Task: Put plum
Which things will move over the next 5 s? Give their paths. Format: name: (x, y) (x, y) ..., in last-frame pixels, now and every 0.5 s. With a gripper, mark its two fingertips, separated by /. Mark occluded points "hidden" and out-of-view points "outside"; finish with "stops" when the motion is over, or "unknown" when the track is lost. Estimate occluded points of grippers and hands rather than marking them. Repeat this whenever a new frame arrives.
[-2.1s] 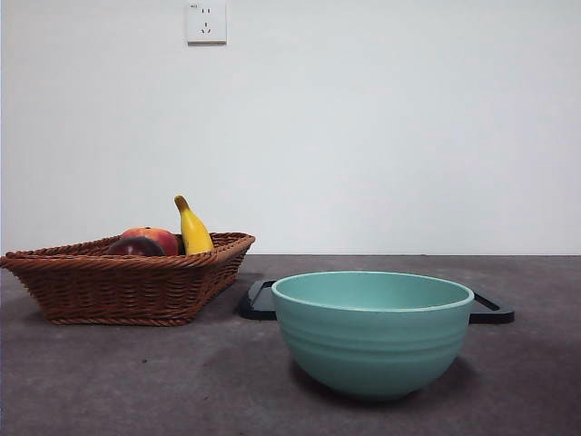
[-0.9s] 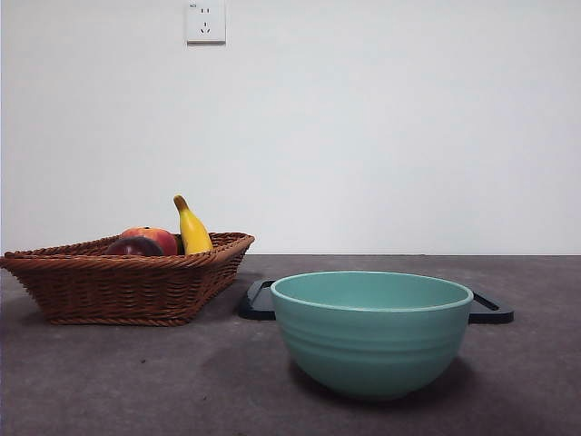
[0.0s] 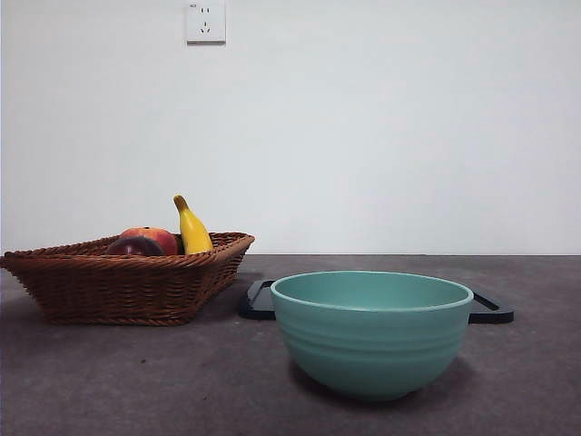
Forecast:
dark purple plum: (135, 262) (135, 262) (135, 262) (135, 262) (135, 262) (137, 258) (237, 100) (366, 229) (369, 308) (369, 319) (371, 318)
left gripper: outside outside (5, 73)/(61, 23) (79, 165)/(137, 149) (109, 247)/(161, 247) (115, 265)/(158, 263) (205, 113)/(257, 84) (329, 232)/(394, 220) (338, 311)/(396, 323) (342, 286)/(407, 295) (331, 179)/(392, 163)

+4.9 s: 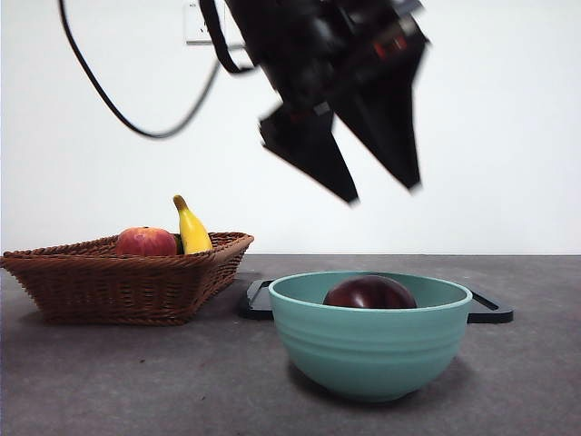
dark purple plum: (371, 318) (371, 318) (371, 318) (371, 318) (371, 318) (371, 318) (371, 318) (367, 311) (360, 274) (357, 208) (356, 216)
teal ribbed bowl: (371, 333) (371, 333) (371, 333) (371, 333) (371, 333) (371, 333) (371, 333) (368, 327) (360, 288) (352, 220) (353, 227)
left gripper: (353, 201)/(415, 187) (180, 32)/(228, 0) (91, 79)/(124, 1) (69, 114)/(104, 21) (69, 114)/(104, 21) (70, 114)/(105, 21) (73, 113)/(108, 20) stops
right gripper: outside outside outside outside (519, 52)/(565, 103) (445, 208)/(503, 247) (413, 279)/(457, 294) (409, 300)/(430, 304) (403, 269)/(415, 273) (397, 204)/(408, 208) (393, 211)/(401, 214)

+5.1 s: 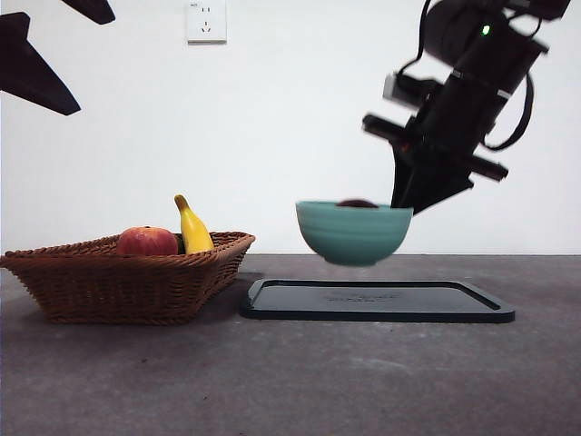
dark purple plum: (356, 223) (358, 261) (358, 263) stops
teal ribbed bowl: (354, 233) (359, 271) (357, 272) stops
left gripper: (77, 112)/(112, 20) (77, 112)/(112, 20) (77, 112)/(112, 20) (78, 112)/(112, 20) (79, 111)/(113, 20) (79, 111)/(113, 20) (79, 111)/(113, 20) (79, 111)/(113, 20) (84, 108)/(119, 19) (156, 81)/(200, 11) (269, 90)/(320, 46)
right gripper: (392, 217)/(400, 220) (396, 257)/(404, 259) (392, 259)/(410, 263) (389, 234)/(418, 242) (410, 125)/(440, 136) (472, 25)/(505, 42) (538, 18)/(576, 41) (534, 18)/(560, 57) (535, 19)/(561, 58) (535, 18)/(561, 57) (539, 5)/(566, 45)

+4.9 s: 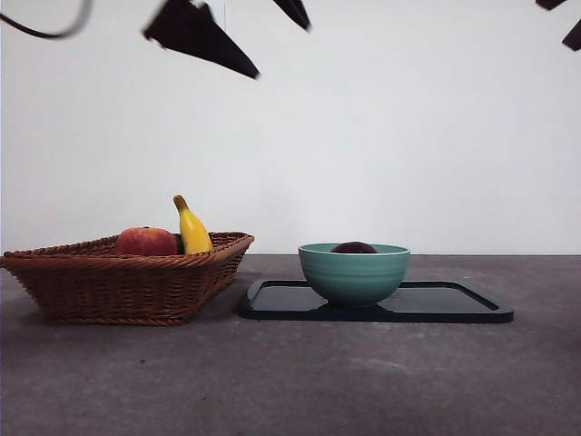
dark purple plum: (354, 264) (354, 264) (354, 264) (354, 264) (352, 197) hidden hidden (119, 180) (133, 259) stops
left gripper: (257, 76)/(308, 27) (310, 171)/(362, 151) (330, 240)/(380, 235) (337, 265)/(383, 264) (334, 197)/(379, 191) outside outside (96, 173)/(150, 170) (119, 258)/(163, 262) (115, 259)/(167, 264) (120, 121)/(173, 96)

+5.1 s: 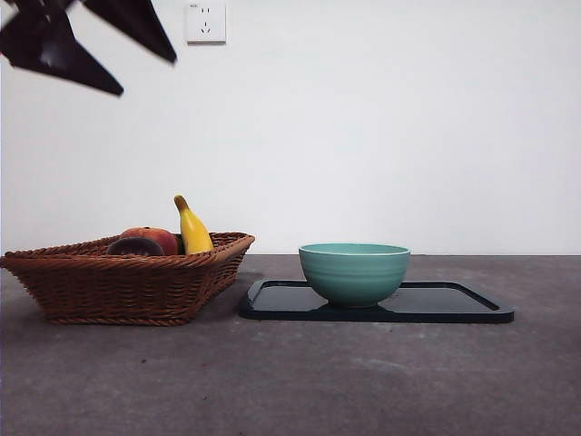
teal ribbed bowl: (354, 273) (354, 273) (354, 273) (354, 273) (354, 273) (353, 271) (357, 219) (383, 122) (411, 114) (384, 274) (373, 327)
left gripper: (121, 93)/(174, 62) (48, 70)/(77, 0) (57, 63)/(86, 0) stops
right gripper: outside outside outside (451, 85)/(494, 112) (398, 187)/(438, 202) (384, 247)/(412, 256) (398, 210)/(405, 212) (428, 110)/(439, 114) (461, 97)/(476, 102) (427, 253)/(438, 255) (420, 297)/(433, 298)

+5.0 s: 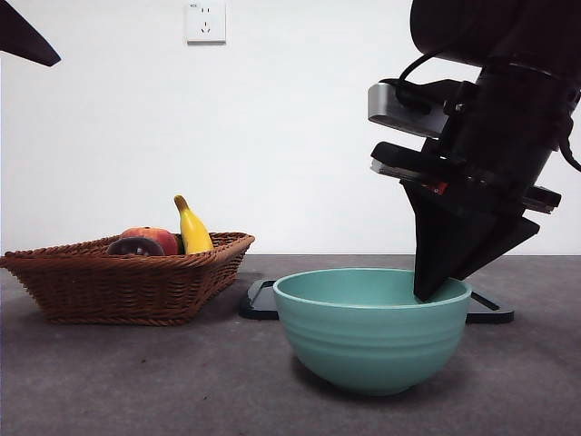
left gripper: (57, 63)/(86, 0) (57, 63)/(86, 0) (57, 63)/(86, 0) (57, 63)/(86, 0) (64, 43)/(82, 8) (71, 25)/(78, 15) (71, 25)/(78, 15) outside outside outside outside
right gripper: (419, 299)/(433, 300) (409, 235)/(451, 240) (438, 73)/(479, 87) (497, 0)/(531, 14) outside outside outside outside outside outside outside

